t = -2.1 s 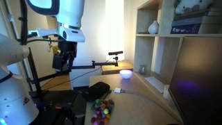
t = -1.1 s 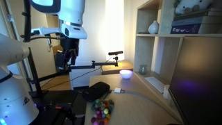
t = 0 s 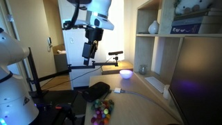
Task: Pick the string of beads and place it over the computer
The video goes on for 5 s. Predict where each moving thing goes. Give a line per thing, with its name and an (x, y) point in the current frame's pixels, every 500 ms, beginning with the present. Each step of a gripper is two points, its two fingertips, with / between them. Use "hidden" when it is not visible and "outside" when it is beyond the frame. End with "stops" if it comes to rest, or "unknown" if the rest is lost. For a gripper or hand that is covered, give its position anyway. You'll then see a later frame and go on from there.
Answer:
gripper: (87, 65)/(92, 58) (90, 74)/(96, 68) (99, 84)/(104, 76) (100, 85)/(104, 78) (99, 88)/(104, 80) (99, 96)/(103, 88) (101, 100)/(105, 93) (105, 104)/(108, 97) (107, 111)/(110, 103) (104, 117)/(107, 109) (104, 116)/(106, 109)

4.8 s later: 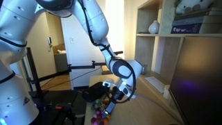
colorful string of beads: (102, 112) (102, 112) (101, 112) (101, 112) (101, 112) (101, 111) (101, 110) (103, 105) (103, 109) (103, 110) (103, 111)
gripper: (104, 116)/(107, 109) (102, 116)/(105, 109) (100, 114)/(102, 108) (99, 114)/(100, 111) (99, 113)/(99, 112) (97, 112)/(97, 111) (101, 106)/(100, 104) (104, 96)/(104, 94) (105, 90)/(105, 88) (105, 90)/(105, 88) (103, 95)/(103, 90)

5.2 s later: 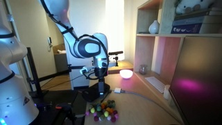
gripper: (102, 98)/(103, 92) (103, 103)/(101, 98) (103, 102)/(103, 94) (100, 102)/(102, 92) (101, 101)/(103, 91) (99, 101)/(102, 91) (102, 102)/(104, 92) (109, 99)/(111, 89) (107, 94)/(110, 84) stops

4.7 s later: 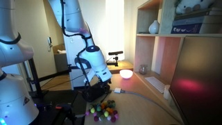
gripper: (107, 94)/(110, 84) (109, 91)/(112, 81) (112, 91)/(116, 80) (109, 95)/(114, 84) (113, 95)/(119, 84) (107, 105)/(115, 93) (100, 110)/(110, 98) (98, 111)/(107, 101) (102, 113)/(108, 106) (105, 110)/(106, 110) (104, 112)/(108, 107)

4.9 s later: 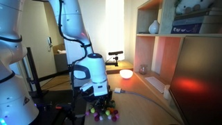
colorful string of beads: (104, 110) (104, 111) (104, 111) (104, 111) (105, 110) (106, 109) (106, 107) (108, 105) (109, 101) (112, 100) (113, 101)
gripper: (104, 111)/(108, 107) (101, 114)/(110, 105) (98, 114)/(108, 104) (99, 114)/(108, 105) (102, 112)/(105, 109) (106, 105)/(108, 103) (111, 92)/(112, 90) (117, 83)/(118, 80) (121, 74)/(122, 72) (124, 69)/(125, 66) (125, 72)/(126, 69)

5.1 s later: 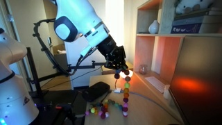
colorful string of beads: (113, 101) (113, 101) (117, 99) (120, 97) (125, 95) (133, 96) (137, 89) (139, 82) (142, 83) (144, 85) (150, 80)
gripper: (125, 72)/(126, 69) (124, 73)/(126, 70) (125, 73)/(126, 70) (133, 62)/(135, 59) (148, 54)/(150, 50) (164, 54)/(166, 50) (169, 36)/(171, 32) (171, 15)/(174, 9) (172, 15)/(174, 9) (172, 15)/(174, 9) outside

